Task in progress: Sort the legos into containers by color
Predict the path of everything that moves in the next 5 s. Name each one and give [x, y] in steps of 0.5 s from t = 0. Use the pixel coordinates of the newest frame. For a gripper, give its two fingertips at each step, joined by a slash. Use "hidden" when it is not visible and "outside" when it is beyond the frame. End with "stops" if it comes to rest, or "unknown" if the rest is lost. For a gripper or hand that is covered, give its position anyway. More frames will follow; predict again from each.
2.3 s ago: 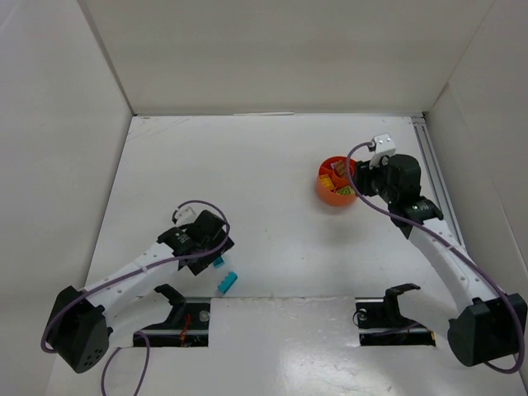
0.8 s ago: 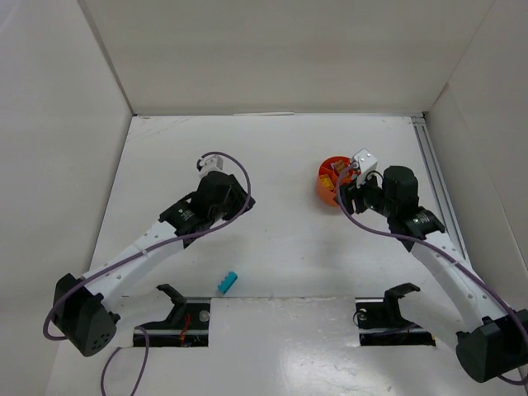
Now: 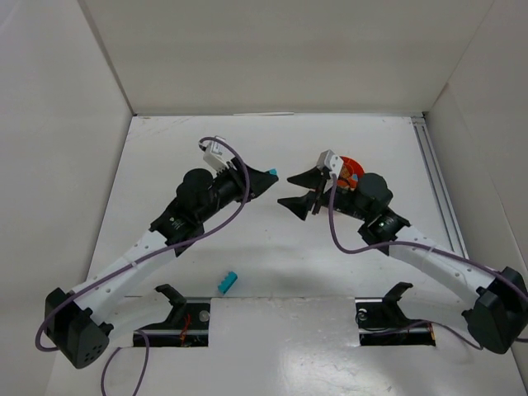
small teal lego brick: [272, 173] [268, 172] [262, 168] [261, 165] [257, 161] [273, 173] [322, 172] [360, 169] hidden hidden hidden
robot's left gripper: [270, 178]/[275, 176] [269, 178]/[273, 175] [262, 172]/[266, 169] [262, 171]/[266, 168] [260, 166]/[263, 163] [260, 181]/[272, 171] [239, 183]/[261, 171] [222, 230]/[249, 220] [220, 244]/[248, 234] [219, 255]/[246, 244] [221, 266]/[248, 254]
robot's right gripper: [277, 199]/[286, 180] [263, 186]/[276, 170] [257, 180]/[271, 165] [254, 175]/[268, 159] [251, 167]/[256, 160] [261, 177]/[266, 171] [330, 172]/[336, 169] [361, 173]/[368, 172] [358, 175]/[364, 173] [357, 171]/[364, 170] [355, 170]/[366, 168]

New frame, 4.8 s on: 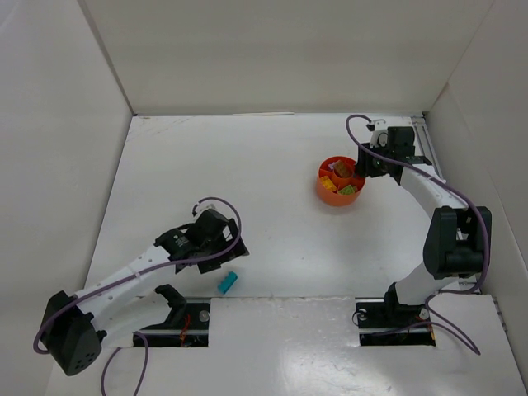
long teal lego brick: [228, 282] [228, 282] [229, 283] [238, 287] [248, 277] [264, 224] [277, 179] [275, 175] [273, 172] [277, 169] [284, 168]
robot's left gripper: [220, 264]/[247, 252] [221, 272]/[249, 260] [225, 281]/[253, 271] [228, 287]/[245, 283] [245, 284]/[251, 283] [278, 222]/[284, 221] [282, 183]/[286, 180] [279, 179]/[282, 175] [279, 173]/[281, 169] [277, 171]/[280, 168] [278, 185]/[289, 173]
robot's right gripper: [355, 170]/[366, 168] [353, 166]/[360, 165] [359, 159]/[367, 157] [360, 169]/[369, 167] [359, 176]/[368, 173] [331, 205]/[340, 191] [292, 211]/[306, 191] [281, 187]/[298, 171] [270, 181]/[286, 163] [270, 175]/[277, 167] [282, 176]/[289, 168]

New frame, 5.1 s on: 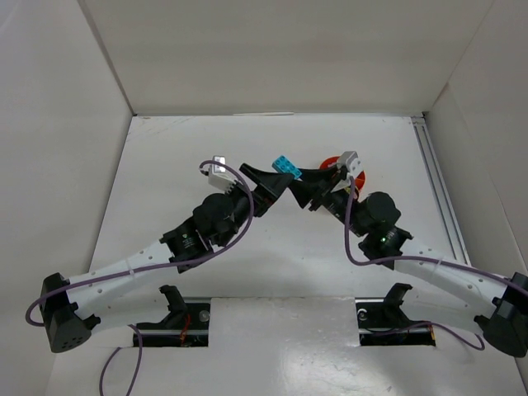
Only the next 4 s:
long teal lego brick: [286, 167] [344, 157] [363, 150] [363, 156] [357, 163] [355, 170] stops
robot's left gripper: [277, 188]/[291, 174] [253, 181]/[276, 169] [226, 181]/[254, 172] [220, 179]/[248, 171] [222, 181]/[249, 174] [222, 183]/[249, 176] [225, 184]/[251, 177] [220, 187]/[247, 179] [182, 198]/[209, 181]
robot's right gripper: [285, 176]/[293, 168] [341, 161]/[351, 157] [372, 151]/[381, 145] [363, 160]/[370, 154] [357, 171]/[363, 164] [355, 173]/[362, 167] [353, 174]/[365, 163] [372, 153]/[399, 140] [404, 164]/[439, 162]

